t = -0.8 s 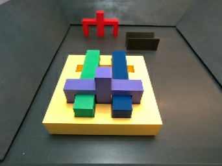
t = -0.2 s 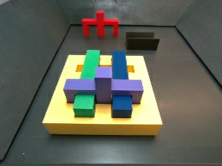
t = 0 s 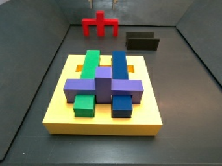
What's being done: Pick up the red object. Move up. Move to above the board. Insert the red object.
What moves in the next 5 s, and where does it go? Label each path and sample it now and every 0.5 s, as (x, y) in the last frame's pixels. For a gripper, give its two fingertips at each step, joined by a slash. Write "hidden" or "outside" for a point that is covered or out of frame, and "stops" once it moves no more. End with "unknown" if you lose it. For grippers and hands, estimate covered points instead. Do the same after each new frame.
robot gripper: (92, 9)/(113, 9) (89, 17)/(110, 18) (90, 18)/(110, 19) (90, 18)/(109, 19) (93, 17)/(107, 17) (96, 15)/(105, 16) (97, 16)/(106, 16) (96, 16)/(105, 16) outside outside outside

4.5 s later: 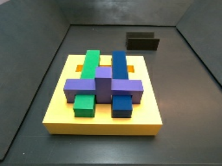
red three-legged block: hidden hidden hidden (106, 0) (104, 1) (109, 3) (110, 20) (110, 34) (108, 39) (106, 43) (106, 48)
robot gripper: outside outside outside outside outside outside outside (101, 25)/(119, 26) (99, 31)/(117, 32) (98, 35)/(116, 36) (98, 42)/(115, 43)

